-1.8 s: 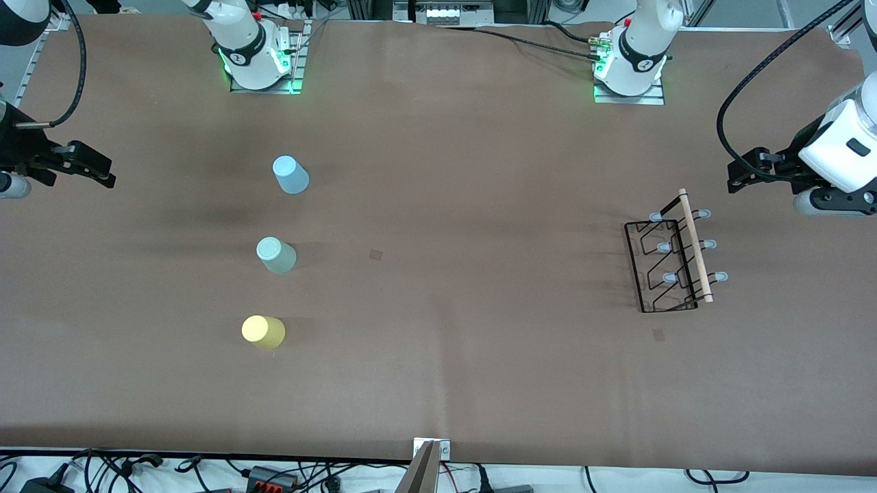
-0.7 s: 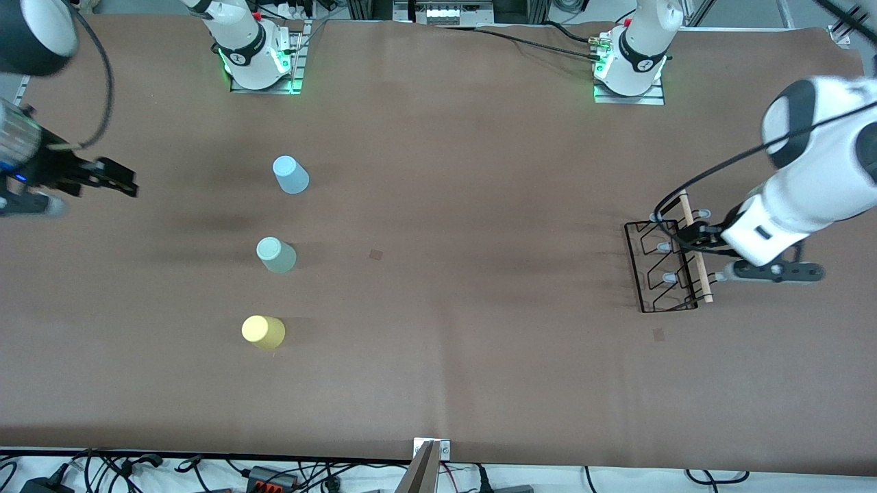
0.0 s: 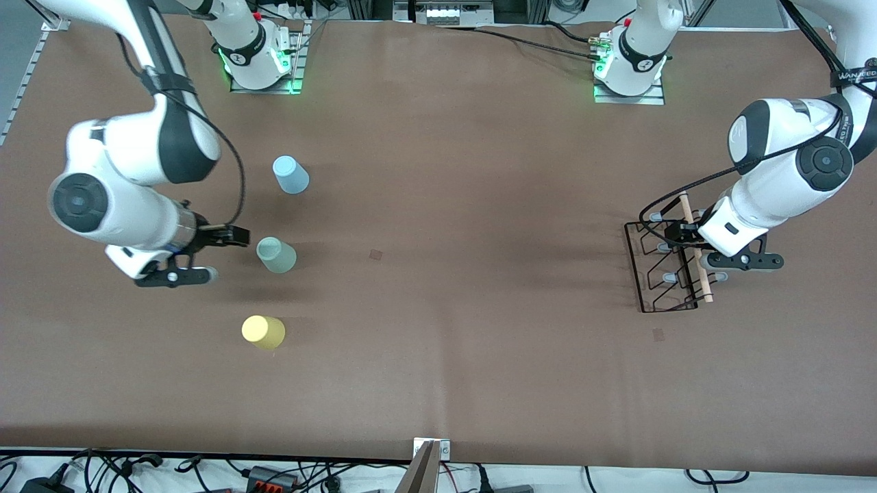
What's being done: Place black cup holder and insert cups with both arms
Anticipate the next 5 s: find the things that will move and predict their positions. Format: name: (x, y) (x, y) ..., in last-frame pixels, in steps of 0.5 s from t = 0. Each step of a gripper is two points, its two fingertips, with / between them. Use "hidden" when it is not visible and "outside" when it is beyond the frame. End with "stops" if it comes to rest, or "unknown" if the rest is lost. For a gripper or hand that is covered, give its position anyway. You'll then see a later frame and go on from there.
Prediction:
black wire cup holder with wooden handle: (671, 257) (671, 257) (672, 257) (671, 258) (610, 247) (502, 237) (446, 238) (438, 241) stops
pale green cup: (277, 255) (277, 255) (277, 255) (277, 255) (277, 255) (274, 258) (250, 255) (251, 255) (252, 255) (264, 255) (330, 228)
robot's left gripper: (670, 244)/(709, 245) (675, 240)/(703, 240) (682, 240)/(696, 240) (690, 241)/(697, 242) (625, 226)/(633, 227) (503, 204)/(510, 205) (443, 215)/(450, 216) (431, 219)/(438, 220) (427, 220)/(436, 220) (464, 230)/(498, 231) (586, 239)/(639, 238)
robot's right gripper: (201, 245)/(243, 243) (226, 255)/(265, 256) (243, 253)/(279, 257) (253, 248)/(289, 251) (255, 249)/(290, 253) (257, 254)/(281, 256) (228, 248)/(256, 251) (231, 249)/(259, 252) (232, 249)/(260, 252) (240, 250)/(268, 252) (327, 216)/(356, 216)

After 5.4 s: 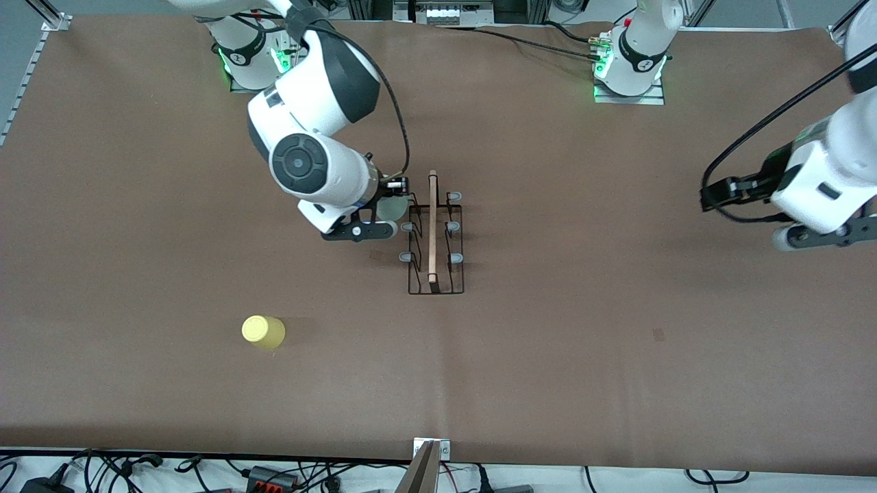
pale green cup: (389, 204) (398, 203) (408, 205) stops
yellow cup: (263, 331) (263, 331) (263, 331) (263, 331) (263, 331) (263, 331) (263, 331) (263, 331) (276, 330) (331, 303) (374, 268)
robot's left gripper: (703, 205)/(760, 198) (730, 191)/(788, 192) (737, 190)/(793, 191) (734, 168)/(790, 167) (732, 167)/(788, 167) (740, 169)/(795, 167) (746, 169)/(800, 167) (746, 169)/(801, 167) stops
robot's right gripper: (369, 193)/(398, 192) (379, 192)/(407, 190) (389, 194)/(416, 191) (386, 196)/(424, 196) (311, 230)/(352, 240) (232, 300)/(271, 313) (223, 328)/(262, 331) (234, 335)/(272, 337) (249, 331)/(276, 331) (321, 309)/(351, 305) (346, 265)/(377, 263)

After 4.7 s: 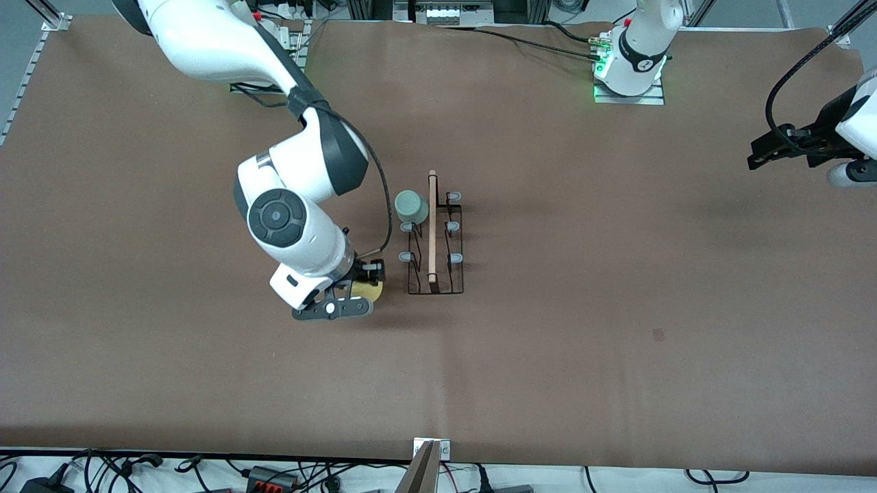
yellow cup: (362, 285) (383, 257) (404, 259) (407, 260) stops
robot's right gripper: (342, 286)/(372, 284) (362, 255)/(393, 253) (383, 256)/(413, 255) (389, 256)/(418, 255) (379, 256)/(420, 256) (292, 261)/(338, 265) (180, 267)/(229, 275) (63, 246)/(116, 251) (30, 232)/(86, 235) (52, 202)/(105, 205) (51, 187)/(104, 190)

